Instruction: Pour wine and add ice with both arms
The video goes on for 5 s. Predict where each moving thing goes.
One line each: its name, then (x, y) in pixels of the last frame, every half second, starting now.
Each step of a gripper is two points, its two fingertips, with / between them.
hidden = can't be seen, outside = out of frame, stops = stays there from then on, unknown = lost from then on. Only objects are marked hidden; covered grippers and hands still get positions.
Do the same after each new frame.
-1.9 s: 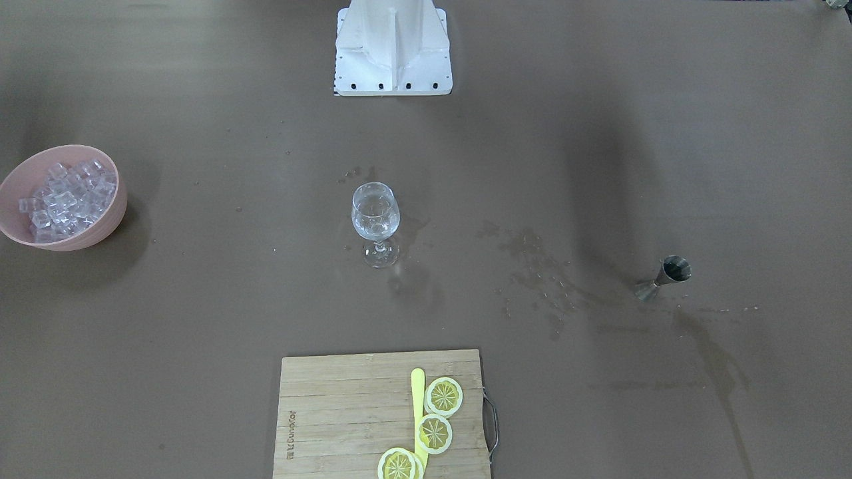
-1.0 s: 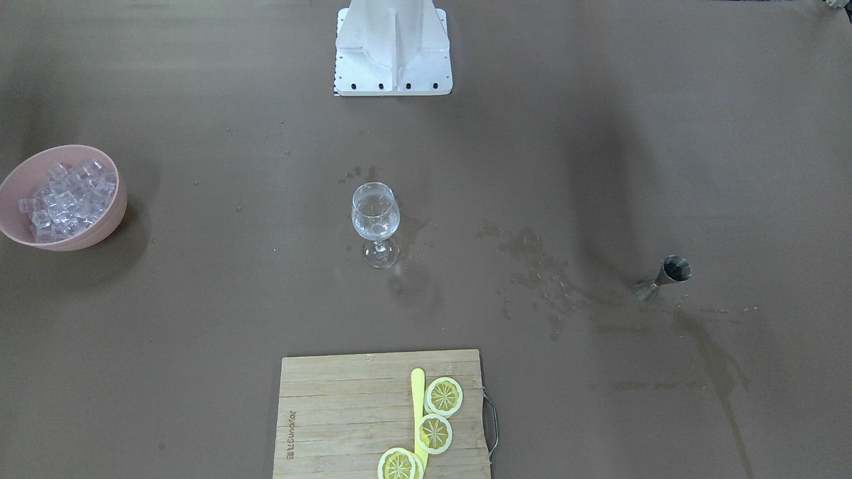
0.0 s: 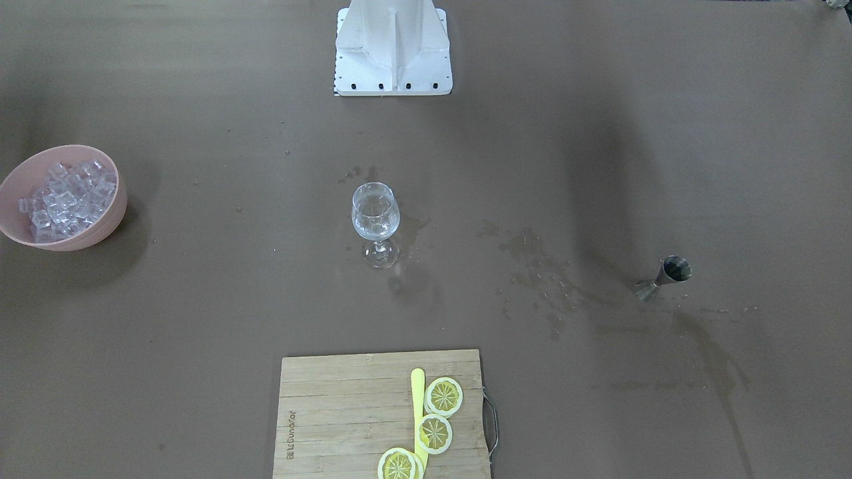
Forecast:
robot's left gripper: outside outside outside outside/(848, 177) (819, 173)/(767, 168) (777, 175)/(730, 168) (738, 195)/(693, 195) (695, 218)/(650, 222) (663, 237)/(620, 241) (671, 242)/(626, 247) (674, 250)/(628, 255)

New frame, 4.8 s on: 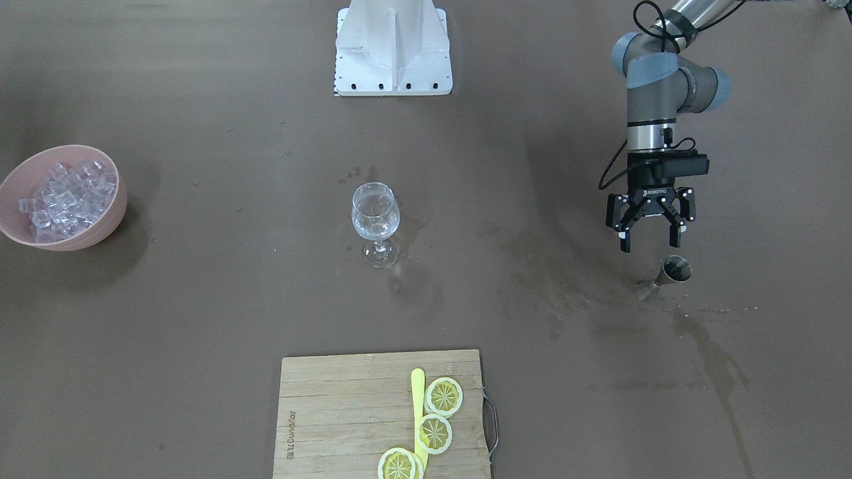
steel jigger: (664, 278) (664, 278) (664, 278) (664, 278) (664, 278) (664, 278) (665, 278) (666, 279) (665, 279) (651, 274) (622, 261)
robot's left gripper: (673, 247)/(627, 252) (672, 259)/(627, 265) (676, 268)/(631, 274) (680, 275)/(636, 281) (680, 282)/(640, 289) (678, 287)/(646, 293) (678, 289)/(649, 294) (669, 293)/(658, 295) (666, 299)/(655, 300) (653, 298)/(641, 298) (603, 285)/(590, 283)

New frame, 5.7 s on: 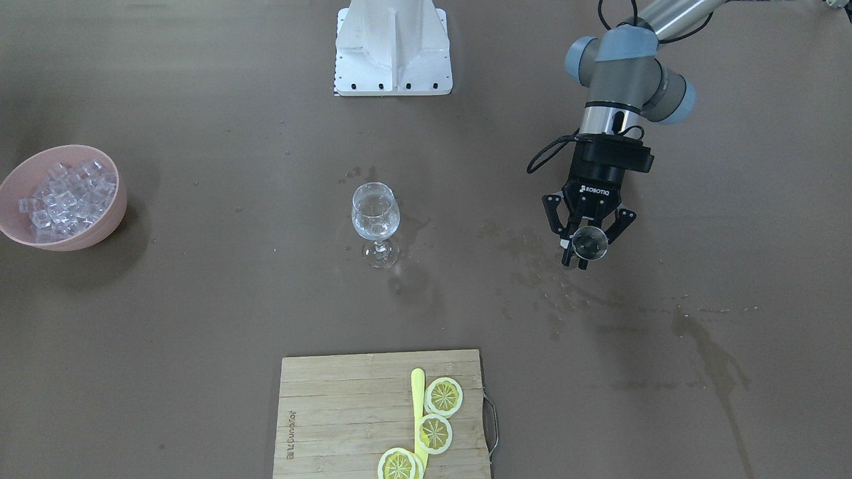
steel jigger: (584, 245) (545, 230) (505, 215) (471, 195) (441, 170) (411, 146) (408, 151) (405, 155) (401, 161) (398, 168) (396, 172)
robot's left gripper: (580, 269)/(567, 266) (556, 255)/(543, 251) (503, 237)/(491, 231) (466, 216)/(455, 210) (433, 184)/(423, 178) (420, 168)/(411, 161) (416, 162)/(407, 156) (419, 168)/(410, 162) (411, 184)/(401, 178) stops

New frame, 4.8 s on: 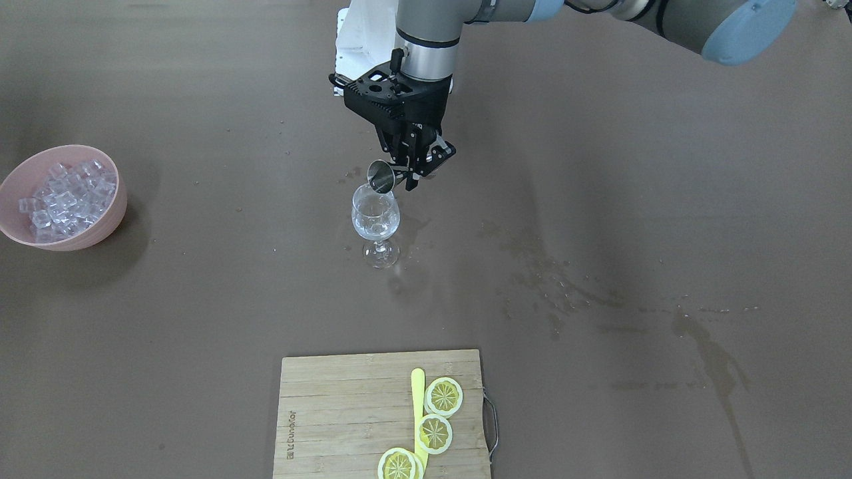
steel jigger: (395, 173) (397, 172) (399, 170) (401, 167) (405, 157) (407, 154) (410, 157) (422, 163) (434, 160) (463, 171) (500, 183)
robot's left gripper: (412, 190)/(402, 184) (412, 192)/(402, 186) (413, 186)/(404, 180) (418, 180)/(409, 174) (422, 170)/(414, 163) (415, 163)/(408, 156) (430, 173)/(422, 167) (441, 179)/(433, 172) (450, 174)/(442, 167) (468, 184)/(457, 178) (509, 205)/(496, 200)

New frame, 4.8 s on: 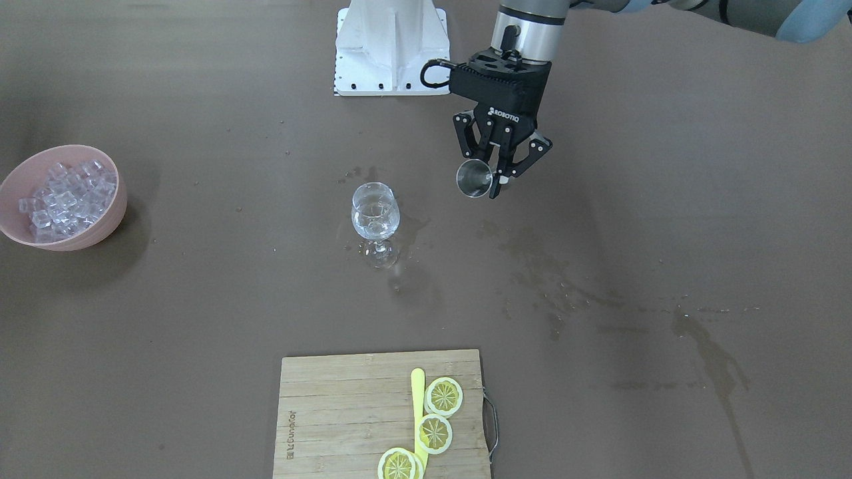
steel jigger: (482, 178) (541, 203) (601, 234) (653, 256) (677, 263) (672, 263) (667, 263) (646, 256) (623, 248) (616, 247) (609, 247)
robot's left gripper: (492, 198)/(479, 193) (549, 225)/(535, 221) (607, 259)/(593, 256) (647, 275)/(635, 273) (687, 286)/(675, 286) (691, 289)/(680, 290) (671, 283)/(660, 284) (635, 270)/(623, 270) (624, 266)/(613, 266) (613, 264)/(602, 264) (608, 264)/(597, 264)

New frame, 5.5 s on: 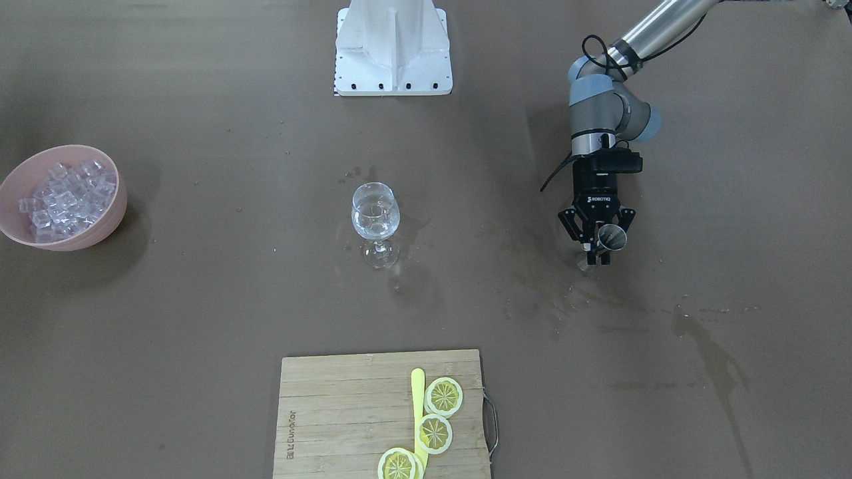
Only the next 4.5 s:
robot's left gripper: (604, 264)/(593, 265) (601, 264)/(590, 264) (606, 263)/(589, 264) (611, 261)/(585, 262) (633, 245)/(583, 245) (640, 233)/(590, 231) (636, 214)/(586, 206) (676, 220)/(623, 210) (726, 224)/(672, 216) (728, 227)/(675, 219)
robot's right gripper: outside outside outside outside outside outside outside outside (26, 158)/outside (50, 153)/outside

